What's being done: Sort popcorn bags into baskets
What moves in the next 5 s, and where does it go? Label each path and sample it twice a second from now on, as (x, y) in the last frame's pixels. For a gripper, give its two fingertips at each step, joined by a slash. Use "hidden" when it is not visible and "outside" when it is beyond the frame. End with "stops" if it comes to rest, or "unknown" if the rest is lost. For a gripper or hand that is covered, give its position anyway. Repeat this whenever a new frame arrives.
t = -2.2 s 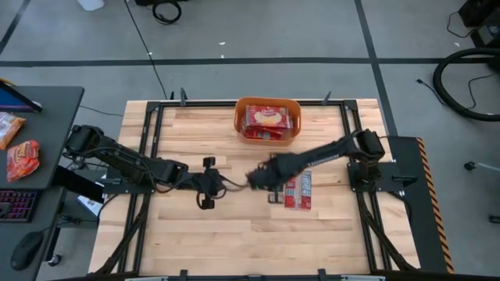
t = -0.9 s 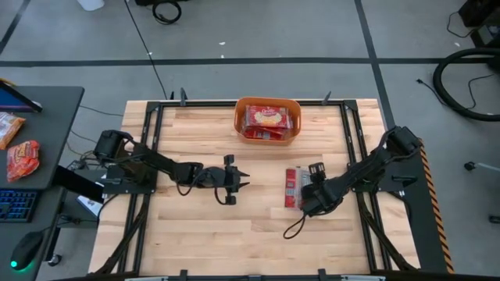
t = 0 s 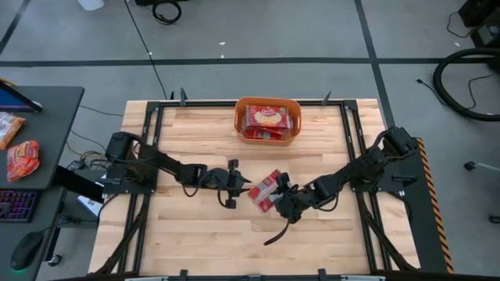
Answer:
robot's left gripper: (251, 182)/(251, 189) (251, 186)/(251, 193) (253, 187)/(253, 196) (254, 188)/(254, 196) (253, 189)/(254, 196) (254, 188)/(254, 196) (254, 192)/(252, 201) (255, 191)/(253, 200) (254, 194)/(254, 195) (255, 187)/(255, 188) (256, 186)/(256, 188)
robot's right gripper: (274, 203)/(271, 194) (284, 199)/(280, 189) (282, 199)/(278, 190) (271, 196)/(268, 188) (271, 202)/(269, 196) (271, 201)/(271, 201) (271, 198)/(271, 198) (268, 199)/(268, 198) (267, 198)/(267, 194) (266, 197)/(267, 185) (265, 196)/(265, 186)

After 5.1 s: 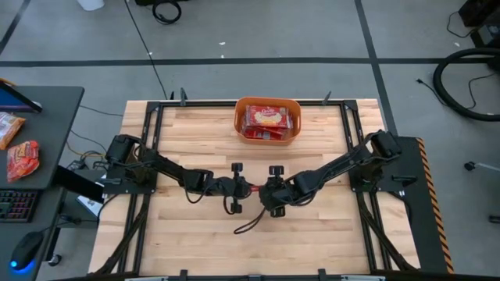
red popcorn bag: (261, 189) (264, 188) (275, 168) (271, 136) (268, 128) (266, 125) (264, 123) (267, 117) stops
robot's left gripper: (256, 186)/(256, 188) (256, 183)/(256, 187) (250, 173)/(251, 185) (246, 165)/(248, 177) (240, 163)/(241, 175) (227, 161)/(228, 174) (215, 159)/(217, 171) (209, 158)/(211, 171) (205, 159)/(207, 171) (204, 156)/(206, 167) (200, 154)/(201, 162)
robot's right gripper: (266, 195)/(266, 187) (266, 191)/(266, 190) (280, 173)/(280, 172) (278, 135)/(278, 134) (268, 115)/(268, 114) (263, 115)/(263, 114) (264, 122)/(265, 115) (276, 126)/(278, 118) (278, 146)/(281, 139) (287, 154)/(290, 147) (300, 152)/(302, 146)

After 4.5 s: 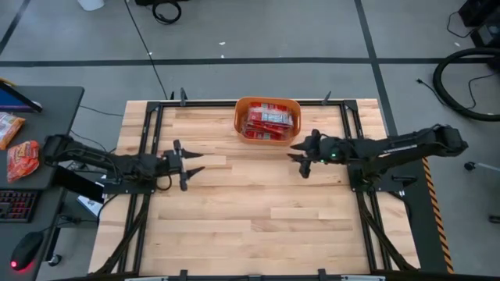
robot's left gripper: (204, 156)/(206, 167) (200, 154)/(201, 162) (194, 151)/(195, 156) (192, 151)/(193, 155) (195, 168)/(194, 172) (193, 165)/(192, 170) stops
robot's right gripper: (287, 154)/(290, 147) (300, 152)/(302, 146) (307, 152)/(308, 146) (312, 151)/(312, 145) stops

